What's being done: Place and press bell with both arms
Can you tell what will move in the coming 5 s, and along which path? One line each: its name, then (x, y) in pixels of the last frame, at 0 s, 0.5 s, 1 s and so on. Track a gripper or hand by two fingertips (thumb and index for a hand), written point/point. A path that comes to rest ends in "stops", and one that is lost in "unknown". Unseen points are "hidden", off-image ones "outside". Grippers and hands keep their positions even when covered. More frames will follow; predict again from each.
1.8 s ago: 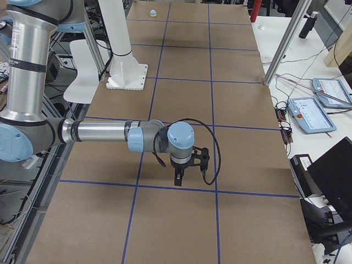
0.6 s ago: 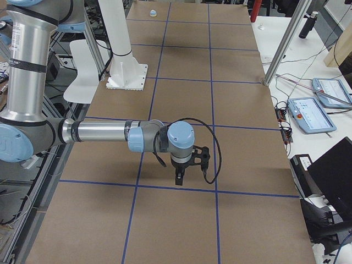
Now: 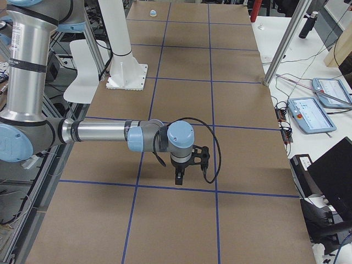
human hand: outside outside outside (333, 12)/(336, 18) (332, 11)/(335, 17) (331, 11)/(333, 17) (330, 10)/(331, 16) stops
robot's left gripper: outside outside (166, 1)/(175, 5) (160, 8)/(169, 9) (157, 12)/(165, 12) (155, 13)/(163, 12) (154, 12)/(161, 11) (151, 14)/(159, 13) (151, 14)/(158, 12) stops
robot's right gripper: (182, 161)/(180, 180) (182, 161)/(181, 180) (183, 159)/(182, 179) (183, 158)/(182, 177) (183, 157)/(182, 176) (184, 156)/(182, 174) stops

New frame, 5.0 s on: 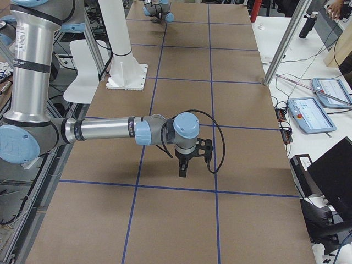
small blue and white bell: hidden hidden hidden hidden hidden hidden hidden hidden hidden (215, 18) (215, 26)
human hand: (327, 11)/(329, 17) (327, 9)/(330, 15) (328, 8)/(330, 14) (329, 8)/(331, 12) (331, 7)/(334, 11) (335, 6)/(338, 9) outside outside outside outside outside
robot's left gripper: (148, 14)/(156, 13) (148, 14)/(154, 12) (148, 13)/(153, 12) (148, 12)/(153, 11) (147, 9)/(152, 8) (146, 2)/(152, 2) outside/(158, 1) (170, 1)/(175, 3) (190, 0)/(196, 4) (208, 7)/(213, 11) (214, 24)/(218, 28)

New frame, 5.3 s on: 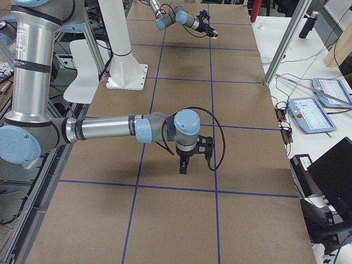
small blue and white bell: (215, 35) (213, 52) (211, 66) (208, 73) (204, 78) (200, 82) (199, 83) (199, 83) (199, 84) (199, 84) hidden
robot's left gripper: (214, 32)/(217, 37) (215, 51)/(216, 56) (213, 64)/(213, 69) (211, 72)/(209, 77) (206, 77)/(204, 82) (204, 80)/(201, 85) (203, 80)/(200, 86) (202, 78)/(198, 85) (213, 69)/(209, 75) (228, 53)/(226, 60) (234, 32)/(232, 39)
robot's right gripper: (186, 152)/(184, 170) (186, 152)/(184, 170) (187, 154)/(185, 172) (188, 155)/(185, 173) (188, 155)/(186, 173) (188, 154)/(186, 172) (188, 153)/(186, 171) (189, 151)/(187, 170) (194, 148)/(192, 166) (206, 134)/(204, 151) (213, 111)/(211, 125)

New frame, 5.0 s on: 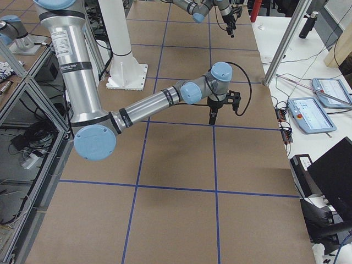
robot's left gripper: (234, 31)/(232, 38) (228, 23)/(227, 30) (224, 16)/(221, 23) (221, 12)/(217, 20) (219, 13)/(215, 20) (219, 13)/(216, 21) (219, 13)/(216, 21) (219, 13)/(216, 21) (219, 13)/(216, 21) (220, 12)/(216, 19) (220, 2)/(216, 9)
robot's right gripper: (213, 109)/(211, 124) (207, 94)/(207, 106) (201, 80)/(200, 91) (200, 77)/(199, 84) (199, 78)/(199, 79) (199, 78)/(199, 78) (199, 81)/(199, 81) (199, 82)/(199, 82) (203, 75)/(203, 75) (206, 77)/(205, 83) (206, 91)/(207, 103)

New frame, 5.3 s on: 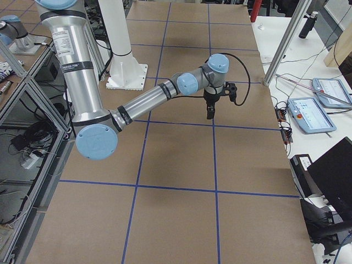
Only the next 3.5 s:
robot's left gripper: outside/(211, 1) outside outside outside stops
robot's right gripper: (208, 104)/(209, 118) (200, 136)/(203, 154) (191, 161)/(193, 179) (190, 164)/(191, 183) stops

